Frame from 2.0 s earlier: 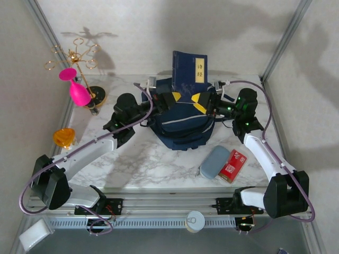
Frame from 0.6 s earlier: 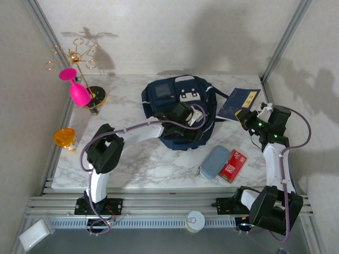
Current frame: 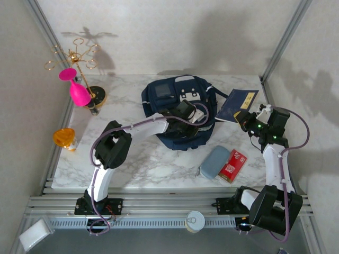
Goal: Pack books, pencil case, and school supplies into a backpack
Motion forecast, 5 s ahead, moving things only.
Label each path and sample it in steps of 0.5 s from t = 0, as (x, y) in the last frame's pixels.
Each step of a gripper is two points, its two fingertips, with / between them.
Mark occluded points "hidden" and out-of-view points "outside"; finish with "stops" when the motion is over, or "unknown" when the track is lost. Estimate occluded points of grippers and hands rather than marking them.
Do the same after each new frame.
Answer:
navy blue backpack: (179, 112) (177, 114) (176, 117) (175, 121) (175, 123) (176, 123) (177, 123) (177, 122) (178, 122) (176, 121) (170, 117)
dark blue book with yellow label: (237, 106) (217, 116) (197, 127) (184, 121) (181, 117) hidden hidden hidden hidden hidden hidden
left gripper: (197, 131)/(194, 134) (191, 121)/(188, 124) (185, 111)/(182, 114) (183, 111)/(181, 114) (183, 112)/(181, 115) (176, 111)/(174, 114) (165, 109)/(164, 112) (155, 108)/(154, 111) (150, 110)/(149, 113) (146, 116)/(145, 118) (144, 127)/(143, 129)
right gripper: (234, 114)/(234, 116) (217, 124)/(216, 127) (199, 135)/(198, 137) (186, 129)/(185, 131) (187, 126)/(186, 129) (193, 130)/(192, 135) (198, 132)/(197, 138) (203, 134)/(201, 142) (201, 135)/(200, 140) (198, 129)/(198, 132) (198, 108)/(198, 111)

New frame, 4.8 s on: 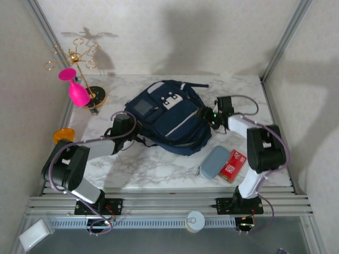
navy blue backpack: (169, 117) (170, 117) (170, 117) (169, 116) (163, 111) (167, 112) (168, 112) (169, 112) (167, 112) (166, 112) (165, 112)
left gripper: (142, 125)/(141, 127) (147, 131)/(146, 133) (149, 133)/(148, 135) (150, 133)/(149, 135) (154, 134)/(155, 137) (157, 134)/(158, 136) (157, 133)/(158, 135) (157, 132)/(158, 135) (150, 128)/(151, 130) (145, 124)/(145, 126) (147, 124)/(147, 127)
right gripper: (197, 112)/(196, 114) (201, 104)/(200, 106) (186, 118)/(185, 122) (167, 139)/(166, 143) (170, 132)/(170, 136) (164, 150)/(165, 154) (158, 144)/(159, 149) (161, 143)/(163, 147) (166, 143)/(167, 147) (171, 144)/(171, 148) (173, 144)/(174, 148)

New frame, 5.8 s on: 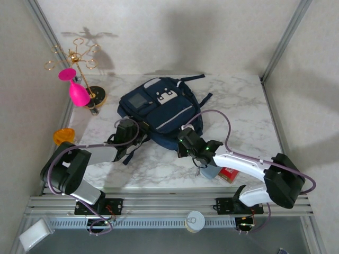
navy blue backpack: (162, 111) (161, 111) (159, 112) (156, 112) (154, 112) (151, 112) (148, 111) stops
left gripper: (149, 125)/(149, 128) (160, 132)/(160, 135) (158, 135)/(157, 138) (143, 127)/(143, 130) (139, 122)/(139, 124) (135, 126)/(135, 128) (131, 130)/(131, 132) (131, 128)/(130, 131) (138, 133)/(137, 136) (143, 137)/(142, 139) (140, 137)/(138, 140)
right gripper: (178, 144)/(178, 149) (174, 144)/(174, 148) (178, 140)/(178, 144) (180, 137)/(180, 141) (169, 138)/(170, 142) (168, 137)/(168, 141) (166, 137)/(167, 141) (164, 138)/(164, 141) (170, 133)/(170, 136) (175, 128)/(175, 131) (175, 121)/(175, 124)

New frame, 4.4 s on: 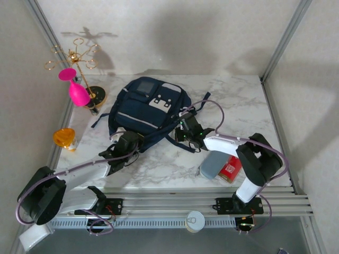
navy blue backpack: (148, 112) (146, 111) (147, 112) (147, 113) (146, 113) (156, 113) (160, 112) (161, 110) stops
left gripper: (144, 137)/(143, 139) (139, 137)/(138, 139) (143, 140)/(141, 143) (145, 142)/(144, 145) (146, 144)/(144, 146) (147, 141)/(145, 144) (150, 137)/(149, 140) (155, 133)/(153, 136) (160, 128)/(158, 132) (159, 130)/(158, 134) (159, 134)/(157, 137)
right gripper: (175, 129)/(175, 132) (175, 123)/(175, 127) (176, 110)/(175, 114) (170, 106)/(169, 109) (168, 105)/(167, 108) (183, 110)/(182, 113) (184, 111)/(183, 114) (182, 110)/(181, 114) (179, 110)/(178, 113) (177, 110)/(176, 113) (176, 110)/(175, 113)

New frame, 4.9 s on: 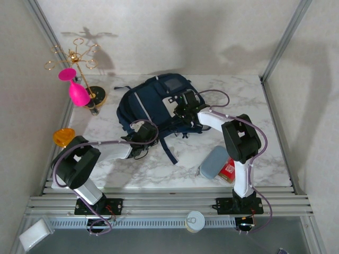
navy blue backpack: (160, 107) (162, 109) (167, 110) (174, 111) (177, 112) (176, 112) (176, 112) (177, 112) (177, 113) (180, 110) (185, 107)
left gripper: (158, 134)/(157, 137) (159, 134)/(158, 137) (160, 130)/(158, 133) (161, 121)/(159, 125) (172, 122)/(170, 129) (177, 126)/(174, 131) (179, 126)/(177, 131) (178, 127)/(176, 131) (176, 127)/(174, 131) (174, 128)/(172, 132) (178, 127)/(176, 131)
right gripper: (175, 110)/(174, 113) (179, 111)/(179, 114) (182, 112)/(181, 116) (181, 114)/(181, 117) (182, 114)/(181, 117) (183, 114)/(182, 117) (184, 114)/(183, 117) (185, 114)/(185, 117) (184, 116)/(185, 121) (187, 120)/(189, 125) (196, 115)/(198, 119)

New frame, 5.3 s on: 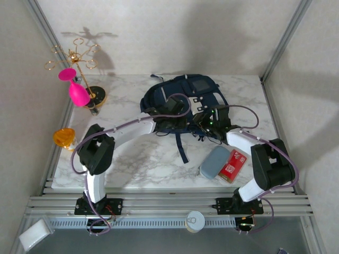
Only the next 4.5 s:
navy blue backpack: (185, 106) (185, 106) (185, 106) (185, 106) (184, 105) (181, 106) (180, 107) stops
left gripper: (188, 123)/(185, 128) (195, 126)/(193, 130) (195, 126)/(193, 129) (192, 126)/(190, 130) (186, 129)/(184, 133) (186, 130)/(184, 134) (187, 131)/(185, 134) (187, 130)/(185, 134) (186, 129)/(184, 133) (179, 130)/(177, 133)
right gripper: (194, 118)/(196, 122) (195, 119)/(198, 124) (197, 119)/(200, 125) (197, 117)/(200, 125) (199, 111)/(204, 119) (197, 113)/(197, 121) (194, 115)/(191, 124) (193, 115)/(190, 124) (190, 116)/(188, 124) (185, 115)/(183, 121)

